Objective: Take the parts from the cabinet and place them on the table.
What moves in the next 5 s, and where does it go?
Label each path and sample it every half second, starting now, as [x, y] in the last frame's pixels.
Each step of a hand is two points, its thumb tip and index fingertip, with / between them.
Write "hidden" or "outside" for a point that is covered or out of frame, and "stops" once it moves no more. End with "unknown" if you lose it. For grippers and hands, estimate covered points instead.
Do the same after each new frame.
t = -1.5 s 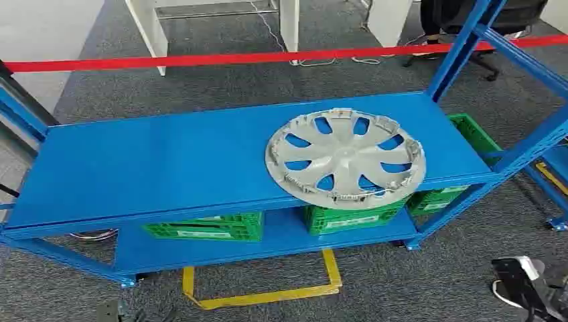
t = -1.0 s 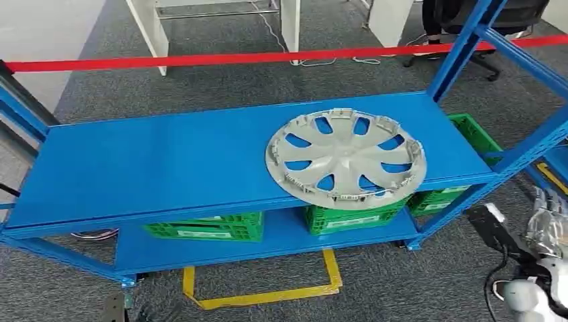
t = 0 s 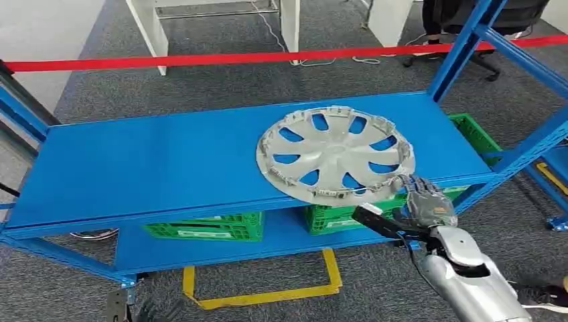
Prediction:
gray plastic hubcap: [335, 155] [329, 153] [322, 151] stops
right robot hand: [395, 209]/[399, 176] [372, 218]/[368, 185] [349, 227]/[337, 194] [360, 219]/[350, 184] [379, 206]/[373, 170] [379, 192]/[375, 159] [366, 191]/[362, 158] [350, 190]/[345, 159] [344, 190]/[339, 160] [343, 188]/[338, 159] [344, 187]/[341, 173]

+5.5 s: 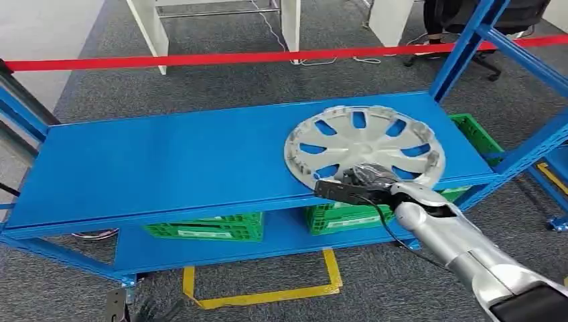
gray plastic hubcap: [365, 154] [361, 156] [352, 151] [344, 155] [331, 161] [305, 185] [342, 185] [348, 182] [337, 188] [359, 178] [342, 187]
right robot hand: [344, 187]/[342, 174] [329, 181]/[337, 171] [329, 197]/[349, 182] [340, 215]/[357, 193] [354, 248]/[356, 204] [353, 271]/[347, 222] [358, 254]/[367, 223] [351, 249]/[367, 221] [352, 247]/[358, 216] [348, 241]/[367, 219] [345, 243]/[369, 221]
left robot hand: [184, 301]/[154, 296] [179, 297]/[151, 293] [172, 291]/[147, 287] [171, 293]/[147, 285] [169, 293]/[145, 280] [162, 292]/[140, 279] [156, 294]/[130, 287] [155, 296]/[129, 287] [147, 295]/[122, 286] [143, 302]/[117, 301] [140, 303]/[113, 302]

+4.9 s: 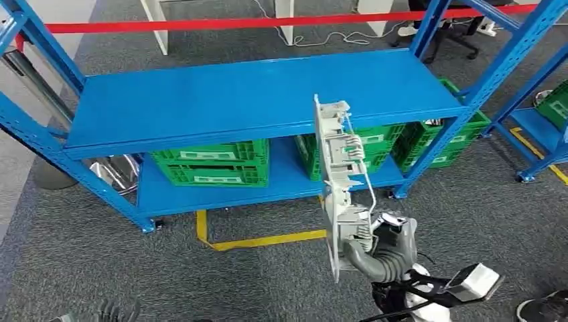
gray plastic hubcap: [341, 187] [345, 189] [336, 196] [350, 196] [326, 201] [319, 195] [305, 189] [283, 180] [293, 171] [269, 175] [228, 184]
right robot hand: [345, 244]/[369, 221] [342, 240]/[367, 221] [340, 242]/[364, 222] [337, 243]/[362, 222] [332, 246]/[358, 226] [324, 244]/[348, 223] [313, 242]/[334, 216] [299, 233]/[316, 202] [287, 226]/[304, 198] [273, 220]/[286, 190] [255, 225]/[266, 194]
left robot hand: [138, 302]/[112, 302] [145, 307]/[120, 302] [144, 305]/[118, 301] [147, 306]/[121, 301] [144, 307]/[118, 302] [144, 306]/[118, 301] [145, 302]/[120, 297] [151, 297]/[126, 292] [150, 295]/[125, 291] [154, 295]/[130, 289] [157, 292]/[134, 285]

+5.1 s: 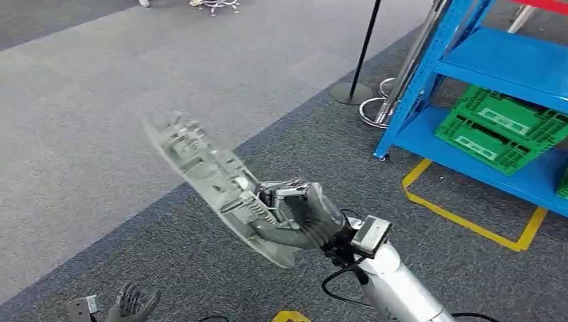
gray plastic hubcap: [219, 187] [201, 191] [181, 202] [172, 204] [163, 205] [157, 202] [146, 205] [132, 209] [123, 213] [120, 214] [116, 216]
right robot hand: [251, 226]/[262, 196] [225, 230]/[235, 199] [209, 238]/[216, 205] [201, 241]/[206, 209] [193, 244]/[199, 211] [184, 245]/[191, 212] [179, 249]/[186, 214] [175, 257]/[179, 219] [179, 262]/[181, 222] stops
left robot hand: [158, 292]/[135, 285] [165, 291]/[140, 283] [164, 289]/[137, 280] [165, 291]/[139, 282] [166, 289]/[140, 279] [169, 287]/[143, 276] [167, 285]/[140, 277] [168, 286]/[140, 278] [166, 287]/[138, 279] stops

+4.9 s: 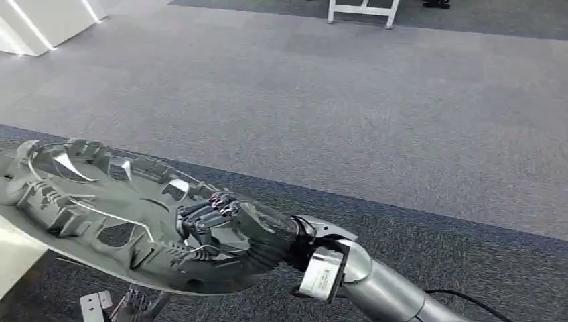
gray plastic hubcap: [115, 217] [119, 215] [117, 217] [113, 219] [109, 219] [102, 220] [91, 223] [87, 225] [88, 223] [98, 218] [107, 212]
white curved plastic cover: hidden hidden hidden hidden hidden hidden hidden [12, 161] [32, 162] [73, 154] [101, 156]
right robot hand: [180, 265]/[179, 224] [182, 265]/[183, 225] [180, 265]/[181, 225] [179, 267]/[179, 225] [175, 265]/[174, 225] [171, 265]/[168, 224] [165, 270]/[160, 227] [164, 273]/[159, 228] [164, 270]/[159, 225] [172, 264]/[169, 222] [174, 258]/[172, 218]
left robot hand: [167, 292]/[139, 283] [166, 292]/[139, 283] [164, 294]/[136, 285] [166, 308]/[137, 306] outside outside outside outside outside outside outside

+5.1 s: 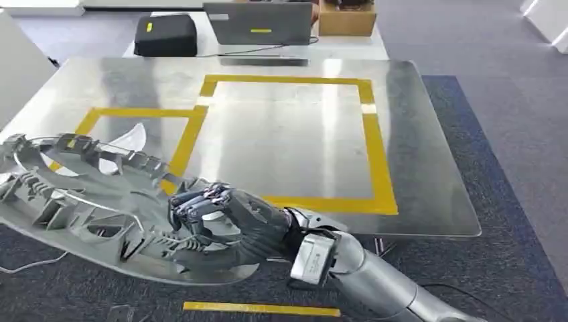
gray plastic hubcap: [109, 210] [145, 187] [215, 157] [283, 150] [351, 142] [404, 143] [397, 146] [381, 145] [369, 142] [356, 134] [317, 109]
white curved plastic cover: [106, 158] [150, 152] [165, 154] [183, 153] [201, 153] [215, 152] [209, 152] [206, 155] [198, 152] [194, 144] [160, 125]
right robot hand: [173, 256]/[172, 217] [179, 226]/[186, 189] [201, 174]/[216, 154] [257, 158]/[275, 140] [313, 141]/[335, 127] [359, 136]/[377, 124] [347, 143]/[359, 129] [349, 149]/[359, 130] [374, 157]/[389, 135] [446, 195]/[473, 172] [521, 227]/[560, 207]

